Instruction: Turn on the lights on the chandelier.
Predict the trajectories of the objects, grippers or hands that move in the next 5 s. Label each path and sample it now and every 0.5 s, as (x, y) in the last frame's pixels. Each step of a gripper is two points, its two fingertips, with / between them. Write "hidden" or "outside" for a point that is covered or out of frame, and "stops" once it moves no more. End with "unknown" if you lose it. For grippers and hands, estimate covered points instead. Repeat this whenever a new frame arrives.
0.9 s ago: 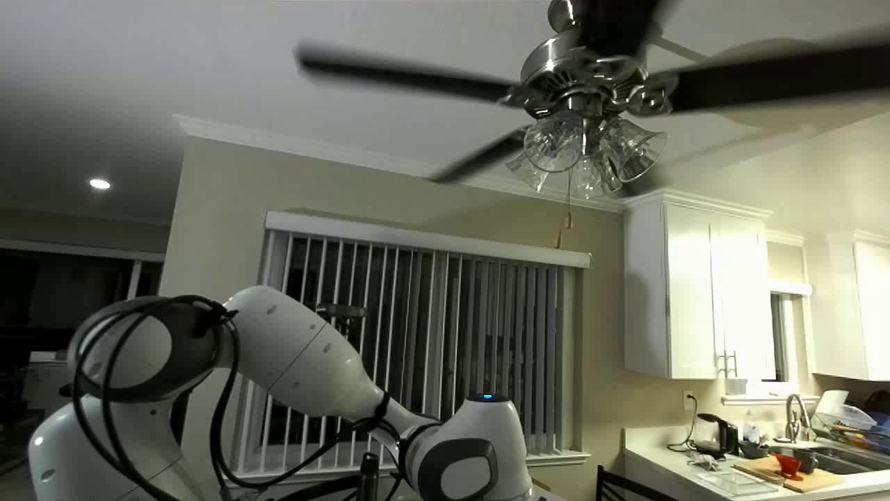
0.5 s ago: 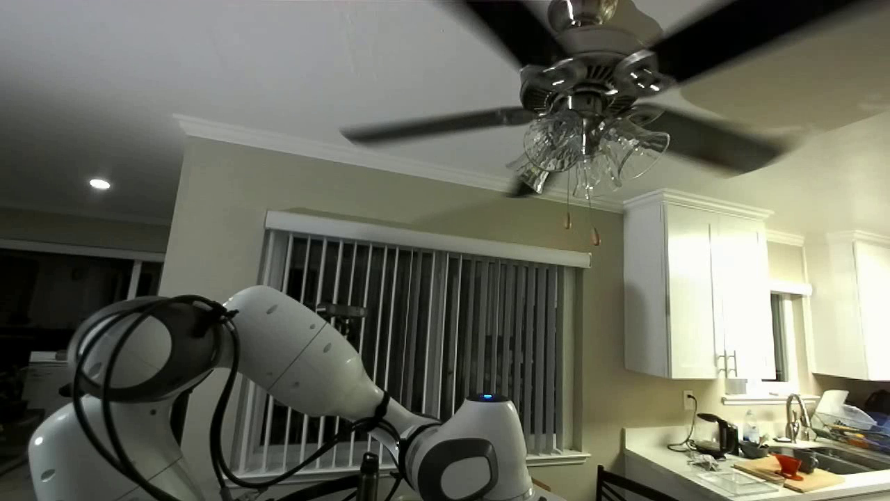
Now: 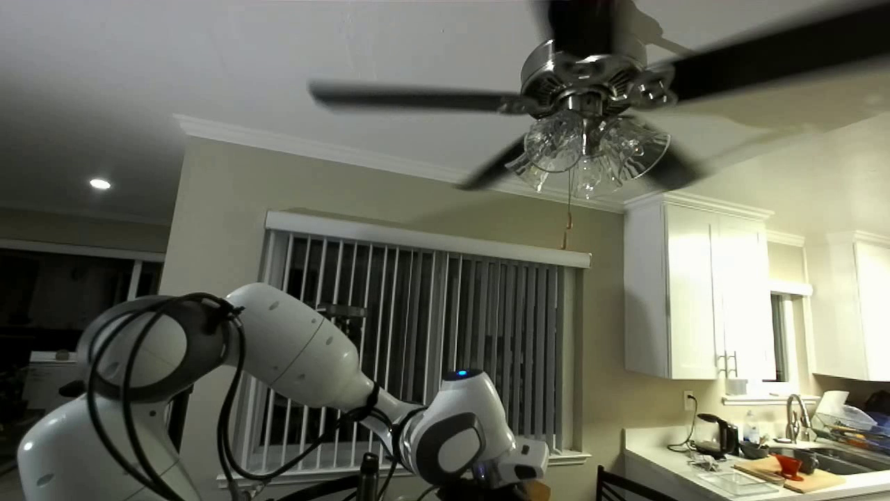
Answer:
wooden pull-chain knob: (565, 241) (596, 237) (597, 237) (593, 237) (559, 239) (595, 235) (567, 239) (579, 239) (573, 239) (572, 241) (581, 241)
gripper: outside (550, 437)/(521, 424) (541, 349)/(513, 345) (545, 296)/(517, 297) (549, 286)/(521, 287) (575, 251)/(547, 256) (583, 240)/(557, 248) (579, 234)/(554, 243) (583, 228)/(567, 234) (579, 230)/(576, 232) (590, 232)/(587, 234)

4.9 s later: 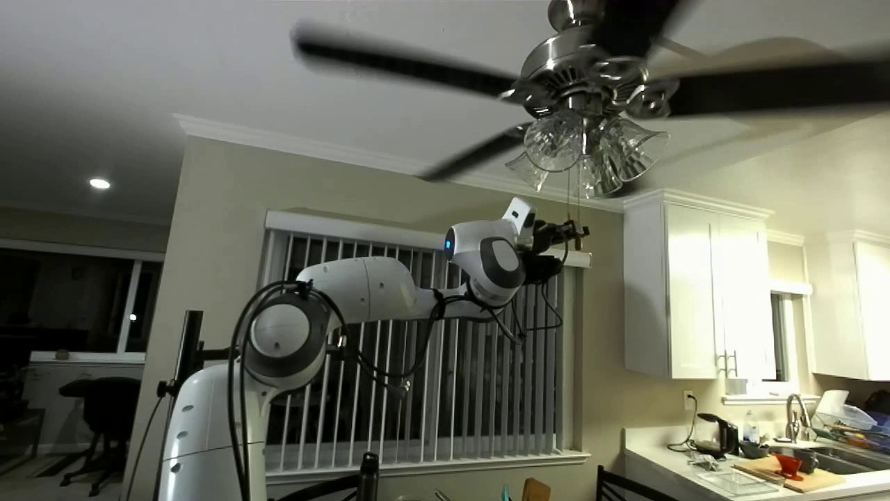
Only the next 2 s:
gripper: (587, 231)/(583, 233) (606, 233)/(602, 235) (606, 234)/(599, 238) (615, 245)/(597, 255) (621, 253)/(597, 264)

